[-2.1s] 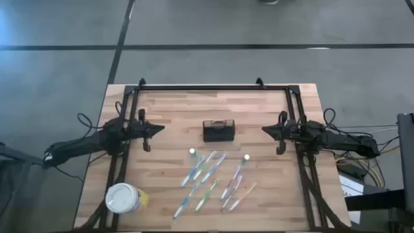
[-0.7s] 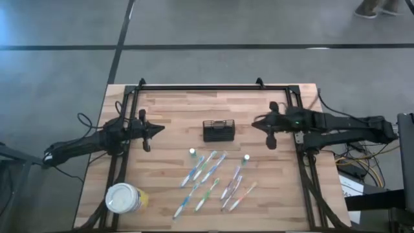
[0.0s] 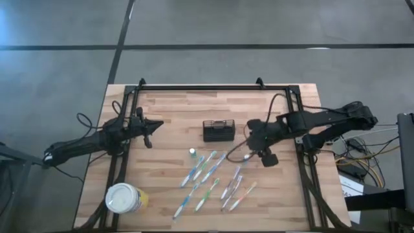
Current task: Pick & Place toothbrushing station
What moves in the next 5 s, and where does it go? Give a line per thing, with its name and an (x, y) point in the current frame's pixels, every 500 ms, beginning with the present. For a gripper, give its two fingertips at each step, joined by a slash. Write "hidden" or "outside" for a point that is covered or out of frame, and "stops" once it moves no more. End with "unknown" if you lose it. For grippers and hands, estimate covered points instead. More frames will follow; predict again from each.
teal toothpaste tube with white cap: (245, 159) hidden hidden hidden hidden hidden hidden hidden (255, 139) (254, 141) (250, 130)
robot's right gripper: (250, 155)/(247, 147) (250, 164)/(245, 157) (249, 165)/(244, 157) (248, 161)/(244, 154) (247, 162)/(243, 156) (247, 161)/(244, 157) (244, 159)/(242, 156) (256, 144)/(255, 140) (264, 139)/(263, 135) (263, 141)/(262, 138) (257, 129)/(257, 125)

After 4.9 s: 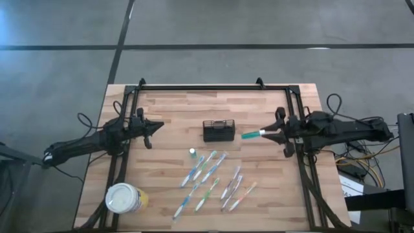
teal toothpaste tube with white cap: (253, 134) (237, 116) (221, 119) (219, 123) (216, 126) (215, 128) (215, 129) hidden hidden hidden (214, 129)
robot's right gripper: (261, 134)/(260, 130) (240, 117)/(240, 113) (223, 119)/(223, 115) (219, 124)/(219, 120) (219, 128)/(219, 125) (217, 129)/(217, 126) (215, 132)/(215, 128) (214, 134)/(214, 131) (215, 135)/(215, 131) (215, 136)/(215, 129) (214, 132)/(215, 125)

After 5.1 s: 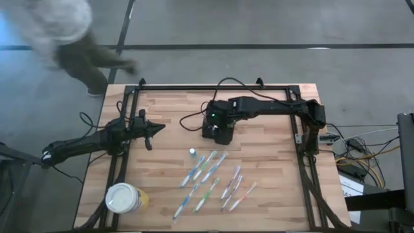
robot's right gripper: (215, 130)/(215, 123) (230, 130)/(230, 123) (229, 137)/(229, 130) (227, 139)/(227, 132) (228, 134)/(227, 130) (228, 133)/(228, 131) (229, 133)/(229, 132) (229, 134)/(229, 133) (229, 137)/(228, 133) (228, 134)/(227, 127) (245, 124)/(244, 120)

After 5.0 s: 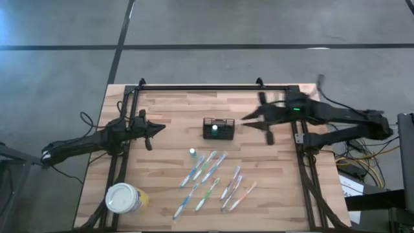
robot's left gripper: (165, 127)/(165, 127) (165, 127)/(165, 127) (168, 122)/(168, 122) (187, 134)/(187, 136) (197, 143)/(194, 153) (197, 148)/(194, 157) (196, 147)/(193, 156) (197, 146)/(193, 155) (197, 148)/(195, 153) (197, 148)/(195, 151) (184, 145)/(182, 149)
robot's right gripper: (245, 124)/(244, 120) (267, 127)/(267, 127) (270, 128)/(270, 128) (266, 130)/(266, 130) stops

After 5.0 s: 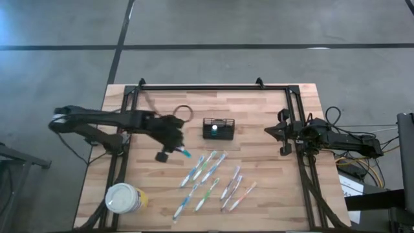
teal toothpaste tube with white cap: (185, 152) (190, 144) (194, 135) (209, 125) (221, 123) (223, 125) (223, 127) hidden hidden hidden hidden
robot's left gripper: (184, 145)/(182, 149) (167, 141)/(166, 146) (175, 125)/(175, 130) (204, 116)/(204, 121) (219, 115)/(219, 120) (220, 118)/(220, 122) (221, 120)/(221, 124) (222, 123)/(222, 127) (223, 125)/(222, 129) stops

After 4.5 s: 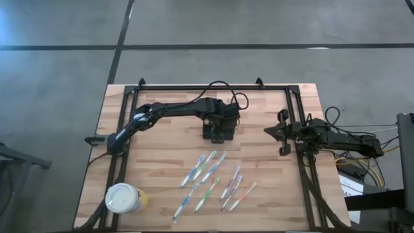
robot's left gripper: (223, 126)/(223, 130) (223, 125)/(223, 132) (223, 125)/(222, 132) (223, 122)/(223, 129) (223, 121)/(222, 128) (208, 105)/(207, 111) (177, 101)/(177, 102) (165, 112)/(165, 112) (160, 118)/(160, 118) (163, 123)/(163, 123) (163, 123)/(163, 123)

